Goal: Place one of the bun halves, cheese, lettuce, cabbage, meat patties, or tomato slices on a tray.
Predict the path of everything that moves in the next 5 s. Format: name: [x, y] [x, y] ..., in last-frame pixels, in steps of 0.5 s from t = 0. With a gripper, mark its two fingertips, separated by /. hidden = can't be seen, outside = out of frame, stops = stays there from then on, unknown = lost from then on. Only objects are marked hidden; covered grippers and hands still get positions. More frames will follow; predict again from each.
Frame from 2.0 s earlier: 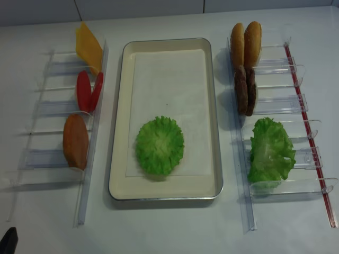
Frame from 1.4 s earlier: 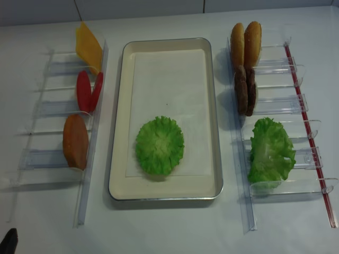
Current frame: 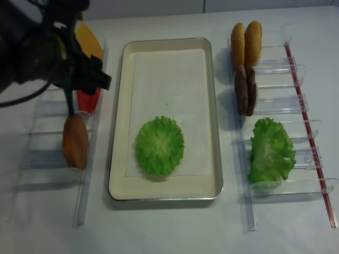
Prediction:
red tomato slice: [97, 92] [97, 92] [97, 92] [96, 92] [93, 86] [96, 67] [124, 95] [148, 121] [152, 133] [156, 133] [158, 137]
black robot gripper: [99, 74]/[79, 74] [104, 88]/[89, 87] [106, 93]/[92, 91] [102, 91]/[94, 90] [97, 83]/[92, 82] [99, 60]/[93, 60] [125, 85]/[121, 88] [147, 108]/[144, 113] [152, 120]/[148, 125] [155, 120]/[151, 125] [158, 124]/[154, 129]

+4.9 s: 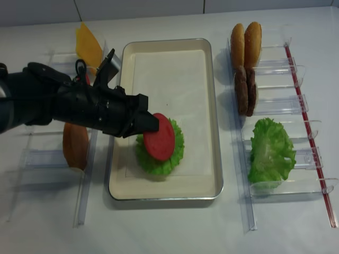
red tomato slice: [159, 137] [156, 138] [155, 140] [154, 141] stops
black robot gripper: [159, 124]/[155, 129] [156, 126]/[152, 131] [158, 125]/[150, 132] [161, 123]/[148, 134] [160, 119]/[143, 131] [143, 108]/[128, 116] [117, 84]/[104, 87] [61, 79]/[46, 93] [24, 157]/[19, 211] [24, 198]/[21, 215] [34, 232]/[31, 234]

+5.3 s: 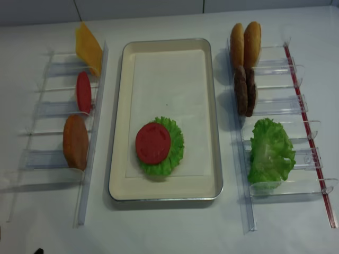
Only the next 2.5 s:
black robot gripper: [42, 249]/[39, 250] [26, 237]/[23, 238] [17, 232]/[14, 233] [9, 228]/[6, 229] [10, 228]/[7, 230] [12, 229]/[9, 230]

